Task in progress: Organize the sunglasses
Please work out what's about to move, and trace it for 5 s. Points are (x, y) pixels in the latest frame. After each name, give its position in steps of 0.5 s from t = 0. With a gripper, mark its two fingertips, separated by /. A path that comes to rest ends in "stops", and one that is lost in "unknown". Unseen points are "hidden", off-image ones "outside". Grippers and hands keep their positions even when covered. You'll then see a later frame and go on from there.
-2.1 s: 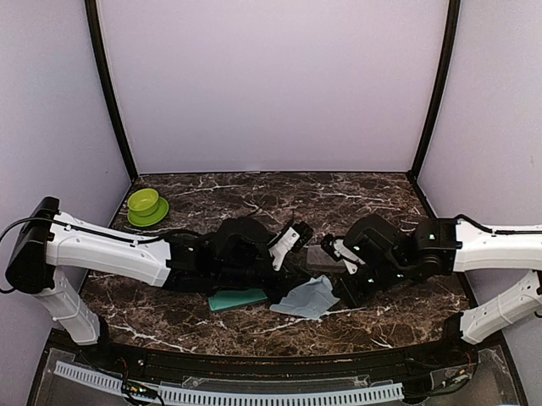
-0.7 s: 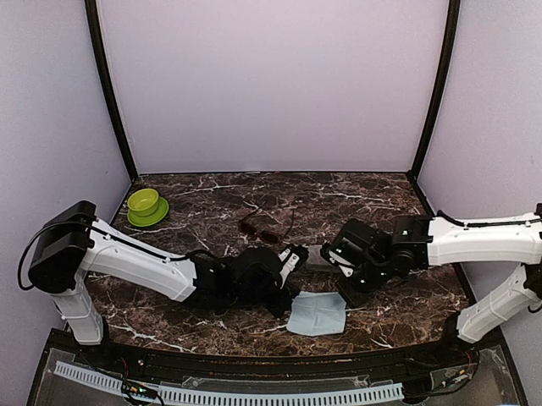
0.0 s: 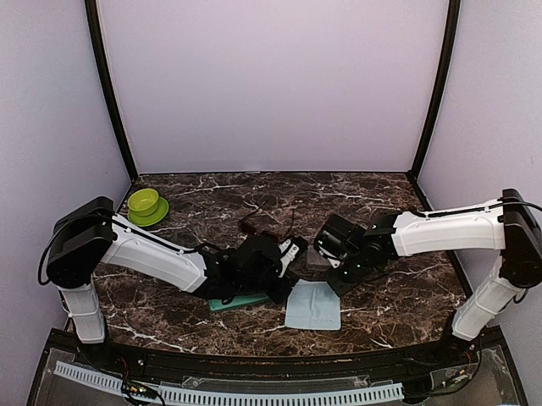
light blue cleaning cloth: (313, 306) (313, 311) (313, 315) (313, 317) stops
robot's left gripper: (297, 278)/(297, 278) (294, 291)/(294, 292) (295, 299)/(296, 300) (294, 306)/(294, 307) (293, 308)/(293, 308) (293, 312)/(293, 313) (291, 316)/(292, 318) (288, 318)/(293, 325) (288, 307)/(298, 322) (286, 293)/(297, 306) (285, 299)/(294, 310)
robot's right gripper: (338, 283)/(338, 283) (337, 294)/(337, 294) (337, 305)/(337, 305) (337, 309)/(337, 309) (336, 313)/(336, 313) (336, 315)/(336, 315) (336, 322)/(339, 320) (333, 329)/(337, 326) (333, 314)/(341, 310) (337, 304)/(346, 300) (334, 311)/(343, 308)

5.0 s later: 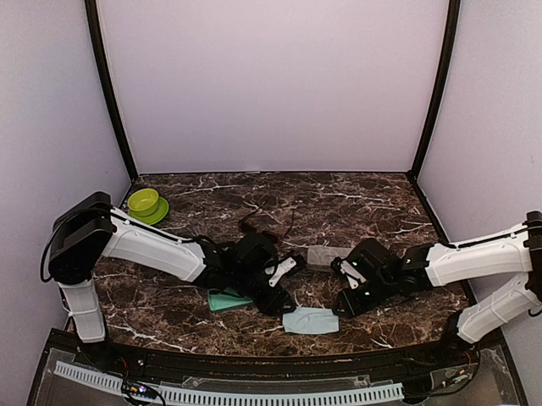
light blue cleaning cloth: (311, 321) (311, 321) (311, 321) (311, 321) (311, 321) (311, 320) (308, 309) (291, 303) (271, 299) (251, 296) (246, 299)
robot's left gripper: (285, 299)/(294, 310) (284, 304)/(291, 312) (287, 305)/(291, 310) (286, 306)/(290, 310) (287, 308)/(288, 309) (288, 309)/(288, 310) (288, 298)/(289, 299) (276, 290)/(276, 291) (250, 286)/(250, 286) (227, 291)/(227, 292) (218, 294)/(219, 295)
robot's right gripper: (334, 311)/(343, 308) (333, 312)/(341, 309) (335, 311)/(341, 309) (334, 312)/(338, 311) (336, 312)/(337, 312) (335, 309)/(335, 309) (334, 301)/(334, 301) (322, 285)/(322, 285) (296, 276)/(296, 276) (273, 284)/(273, 284) (265, 286)/(265, 286)

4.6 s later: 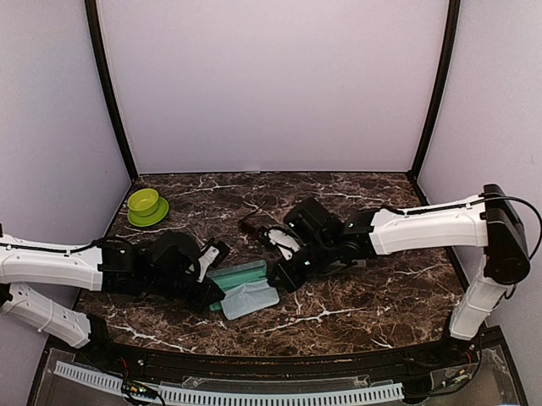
light blue cleaning cloth: (249, 299) (244, 298) (241, 297) stops
robot's left gripper: (222, 295)/(223, 296) (216, 293)/(217, 293) (213, 292)/(213, 292) (212, 288)/(213, 289) (214, 286)/(214, 287) (215, 285)/(215, 286) (215, 286)/(215, 286) (215, 287)/(216, 287) (213, 285)/(218, 288) (211, 284)/(220, 290) (210, 289)/(222, 298)
robot's right gripper: (270, 284)/(270, 284) (262, 283)/(262, 283) (261, 280)/(261, 280) (261, 281)/(262, 281) (260, 280)/(261, 280) (261, 281)/(261, 281) (260, 281)/(260, 281) (260, 281)/(260, 281) (259, 280)/(261, 278) (259, 283)/(262, 280) (271, 290)/(277, 285)

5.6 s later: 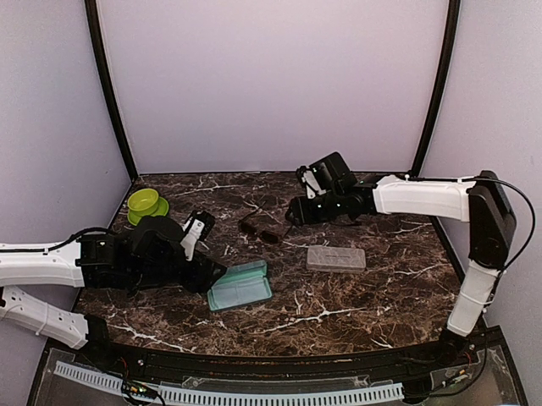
brown sunglasses: (264, 228) (264, 228) (264, 228) (264, 228) (264, 228) (263, 228) (262, 228) (261, 230) (263, 232) (268, 234) (272, 235)
robot's left gripper: (206, 258)/(225, 270) (210, 256)/(229, 269) (213, 255)/(233, 268) (214, 256)/(233, 269) (219, 242)/(240, 255) (232, 240)/(252, 254) (233, 240)/(254, 253) (230, 239)/(251, 253) (226, 238)/(247, 251) stops
robot's right gripper: (286, 217)/(303, 215) (282, 214)/(298, 215) (280, 222)/(295, 223) (281, 229)/(296, 229) (278, 229)/(293, 230) (275, 228)/(290, 229) (276, 228)/(289, 229) (279, 229)/(286, 229) (284, 228)/(290, 227) (287, 228)/(293, 227) (291, 228)/(293, 227)

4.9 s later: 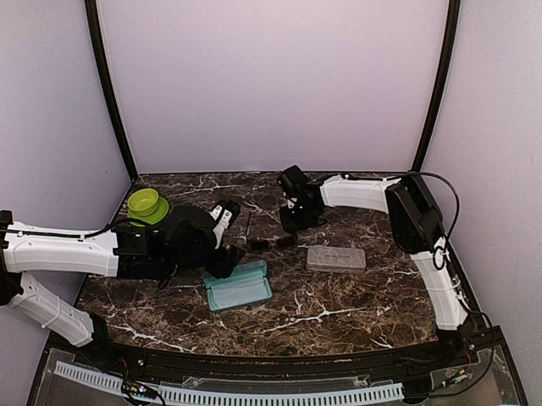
brown sunglasses: (272, 235) (278, 229) (289, 222) (297, 226) (293, 237) (295, 238) (297, 236) (296, 234) stops
robot's left gripper: (222, 239)/(244, 252) (221, 238)/(243, 252) (224, 233)/(249, 248) (232, 219)/(253, 226) (241, 222)/(259, 224) (247, 224)/(263, 223) (247, 221)/(264, 220) (243, 221)/(260, 220) (248, 223)/(259, 222) (254, 222)/(262, 221) (258, 223)/(265, 222)
robot's right gripper: (291, 228)/(293, 228) (297, 224)/(298, 224) (311, 196)/(311, 196) (317, 211)/(318, 211) (315, 217)/(315, 217) (316, 218)/(316, 218) (318, 216)/(318, 216) (317, 213)/(317, 213) (313, 212)/(314, 212) stops

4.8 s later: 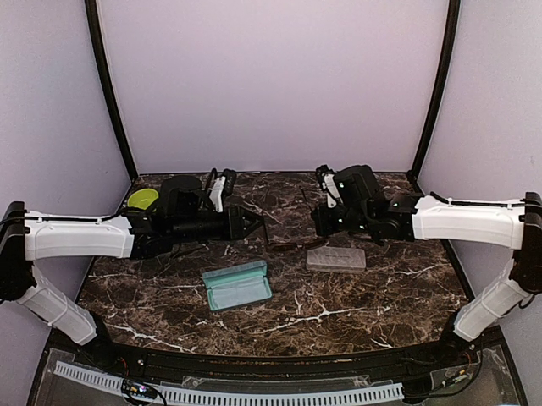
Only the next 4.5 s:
brown sunglasses: (293, 236) (291, 235) (291, 235) (295, 238) (296, 240) (297, 241) (298, 242) (298, 242) (297, 244) (296, 248)
robot's left gripper: (256, 222)/(264, 221) (259, 222)/(266, 222) (260, 225)/(266, 225) (269, 235)/(275, 236) (276, 242)/(282, 243) (278, 246)/(283, 248) (279, 248)/(283, 250) (280, 249)/(283, 251) (279, 250)/(285, 254) (271, 231)/(286, 240)

